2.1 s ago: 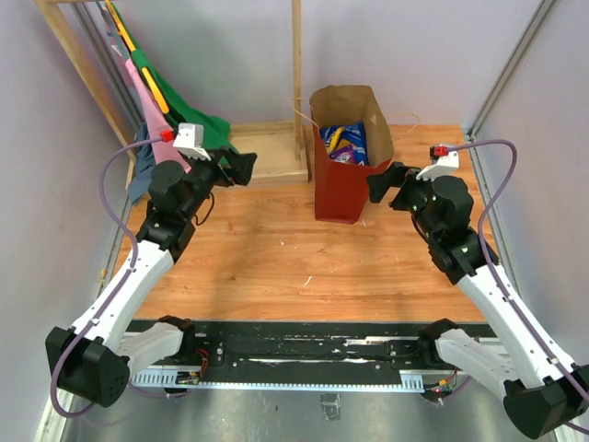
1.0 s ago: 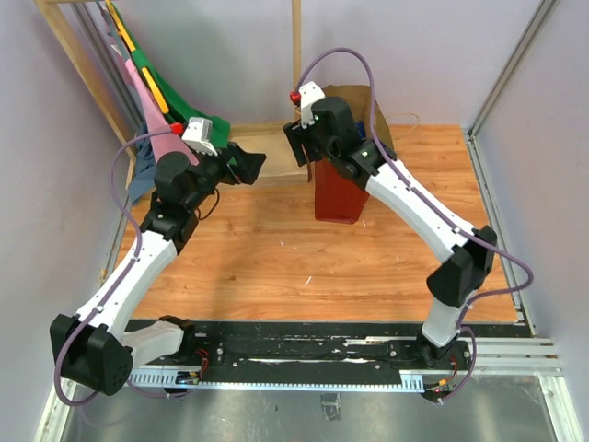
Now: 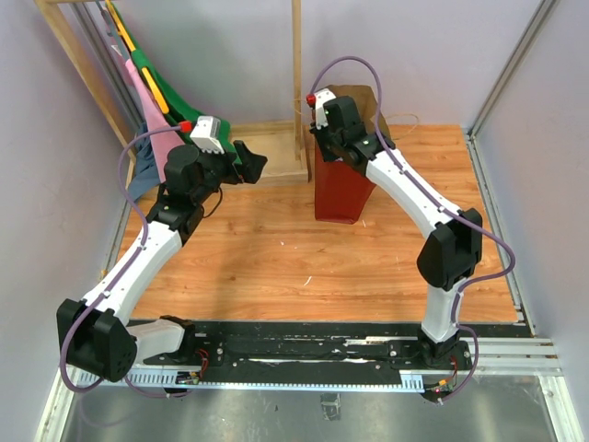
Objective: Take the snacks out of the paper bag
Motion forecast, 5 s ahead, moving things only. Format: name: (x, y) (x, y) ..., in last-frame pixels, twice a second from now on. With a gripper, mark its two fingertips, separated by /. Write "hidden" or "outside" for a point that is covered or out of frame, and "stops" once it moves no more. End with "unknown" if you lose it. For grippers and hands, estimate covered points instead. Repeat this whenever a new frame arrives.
red paper bag: (349, 152) (355, 155) (358, 159) (348, 166) (335, 174) (324, 188) (335, 193) (363, 186) (359, 189) stops
purple candy packet: (341, 158) hidden hidden hidden (332, 180) (320, 198) (329, 205) (354, 199) (349, 198) stops
yellow candy packet: hidden hidden hidden hidden (320, 166) (308, 188) (315, 194) (335, 182) (330, 184) stops
blue chip bag: (347, 143) hidden hidden hidden (336, 161) (318, 179) (325, 188) (351, 182) (345, 181) stops
robot's left gripper: (237, 155)/(265, 157) (236, 156)/(264, 158) (238, 157)/(266, 159) (225, 157)/(256, 158) (201, 160)/(233, 156) (196, 162)/(228, 157) (195, 163)/(227, 157) (197, 163)/(229, 158) (217, 156)/(246, 156) stops
robot's right gripper: (321, 150)/(323, 149) (342, 156)/(342, 156) (367, 161)/(367, 161) (322, 188)/(322, 187) (289, 213)/(289, 213) (268, 257)/(271, 251) (248, 284)/(260, 251) (261, 259)/(281, 222) (377, 156)/(415, 152) (408, 133)/(434, 141) (411, 137)/(420, 140)

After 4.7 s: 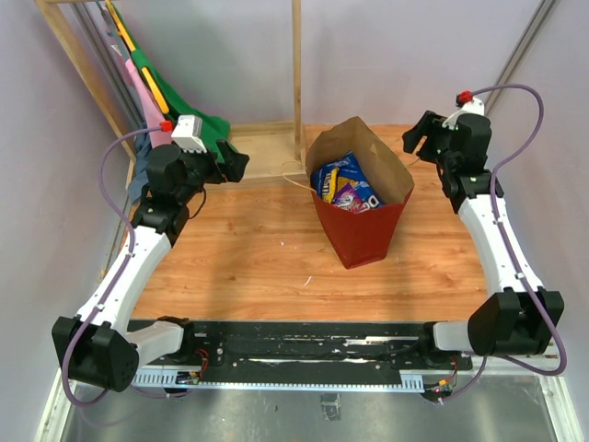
red paper bag: (359, 189) (359, 189) (357, 185) (361, 183) (355, 191) (341, 203) (337, 207) (336, 208) (335, 208) (335, 208) (340, 203)
purple candy packet: (349, 199) (349, 199) (349, 199) (356, 200) (353, 204) (343, 211) (341, 216) (345, 224) (347, 227) (347, 227) hidden
yellow candy packet: (330, 184) (330, 184) (330, 189) (335, 193) (332, 197) (322, 203) stops
blue chip bag: (346, 181) (346, 181) (344, 179) (349, 179) (345, 183) (334, 190) (330, 191) (329, 195) stops
robot's left gripper: (218, 154)/(248, 155) (218, 154)/(247, 156) (218, 154)/(247, 156) (223, 157)/(251, 158) (230, 160)/(257, 161) (247, 173)/(271, 176) (249, 211)/(272, 210) (261, 228)/(278, 232) (280, 251)/(296, 252) (293, 255)/(309, 252) (309, 247)/(321, 240)
robot's right gripper: (405, 134)/(427, 141) (416, 136)/(416, 136) (412, 117)/(413, 117) (410, 103)/(410, 103) (374, 114)/(375, 114) (321, 159)/(321, 159) (319, 183)/(319, 183) (310, 213)/(310, 213) (311, 213)/(311, 213) (312, 215)/(312, 215) (316, 219)/(316, 219)

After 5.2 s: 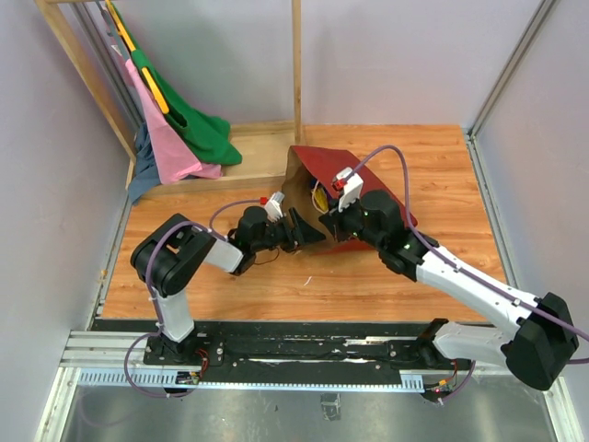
red paper bag: (342, 201) (365, 192) (379, 186) (370, 191) (359, 208) stops
purple candy packet: hidden (375, 199) (381, 201) (379, 211) (342, 231) (344, 234) (345, 235) (345, 235) (343, 234) (327, 227) (296, 206)
yellow candy packet: (321, 200) (345, 190) (362, 186) (355, 182) hidden hidden hidden hidden hidden (323, 197) (322, 203)
blue chip bag: (331, 197) (355, 189) (372, 182) (369, 186) hidden hidden hidden hidden (343, 224) (337, 219) (335, 219)
robot's left gripper: (315, 243)/(325, 237) (333, 229)/(345, 224) (343, 220)/(358, 215) (293, 204)/(312, 199) (291, 207)/(309, 203) (313, 226)/(330, 223) (327, 238)/(340, 234) (339, 236)/(347, 234) (339, 230)/(339, 230) (323, 219)/(323, 219) (294, 202)/(294, 202)
robot's right gripper: (321, 217)/(321, 217) (356, 201)/(356, 201) (365, 196)/(365, 196) (348, 187)/(348, 187) (314, 197)/(314, 197) (337, 192)/(337, 192) (337, 195)/(338, 195) (343, 197)/(343, 197) (348, 195)/(348, 195) stops

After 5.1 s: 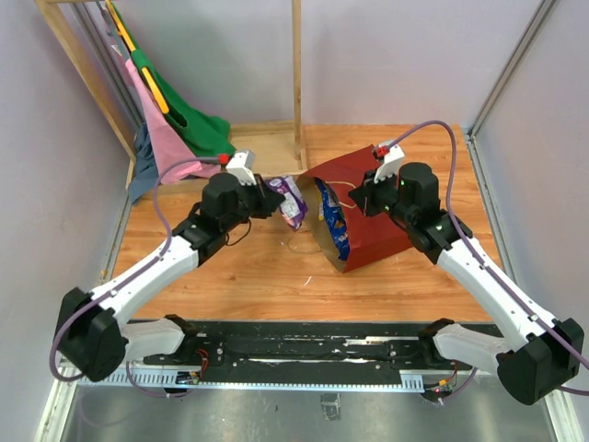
purple candy packet: (288, 201) (226, 204) (179, 228) (165, 230) (161, 228) (163, 220) (162, 219) (165, 225) (168, 228) (169, 230) (170, 232)
robot's left gripper: (283, 196)/(283, 196) (198, 196)/(198, 196) (160, 219)/(161, 218) (153, 229)/(154, 228) (152, 220)/(152, 220) (143, 219)/(150, 190) (157, 212)/(157, 212) (167, 215)/(167, 215) (165, 219)/(165, 219) (162, 218)/(162, 218) (170, 232)/(170, 232)
robot's right gripper: (349, 193)/(349, 193) (349, 194)/(350, 194) (348, 195)/(348, 195) (348, 197)/(348, 197) (347, 198)/(348, 198) (345, 199)/(345, 199) stops

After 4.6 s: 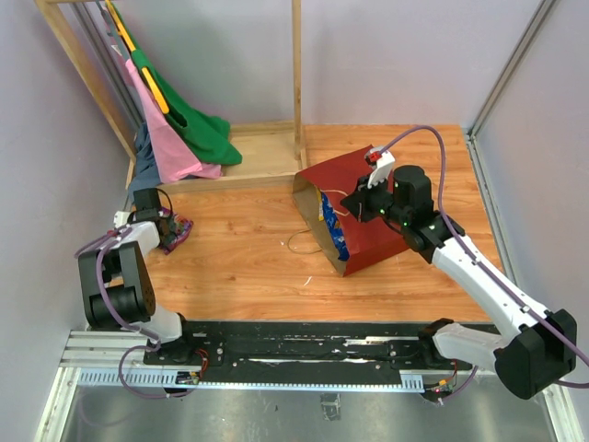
purple candy packet: (170, 231) (169, 233) (166, 222) (164, 216) (164, 214) stops
pink garment: (171, 143) (171, 143) (171, 143) (171, 139) (171, 134) (166, 112) (168, 138) stops
robot's left gripper: (171, 231)/(171, 231) (169, 233)/(169, 233) (168, 220)/(168, 220) (170, 209)/(170, 209) (170, 200)/(173, 172) (228, 224)/(243, 202) (266, 230)/(285, 219) (303, 221)/(313, 216) (315, 220)/(321, 217) (323, 217)/(326, 215) (318, 219)/(318, 219)

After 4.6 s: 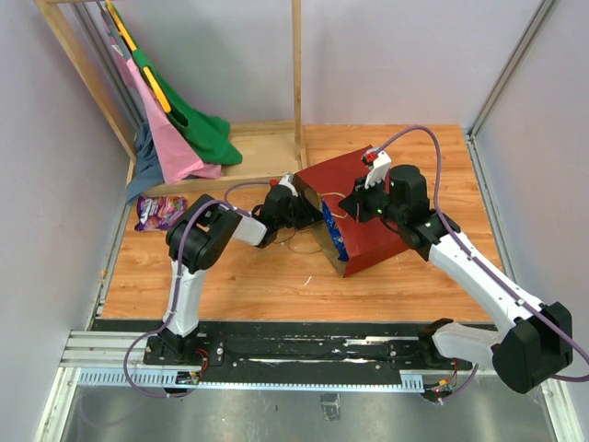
yellow candy packet: (322, 204) hidden hidden hidden hidden (204, 219) (204, 218) (204, 219) (205, 219) (205, 213) (206, 206)
robot's left gripper: (324, 217)/(325, 217) (314, 219)/(314, 219) (272, 216)/(272, 216) (208, 224)/(208, 224) (213, 229)/(213, 229) (217, 216)/(217, 216) (215, 213)/(216, 212) (209, 211)/(226, 198) (199, 217)/(199, 217) (201, 223)/(201, 223) (202, 211)/(202, 211)

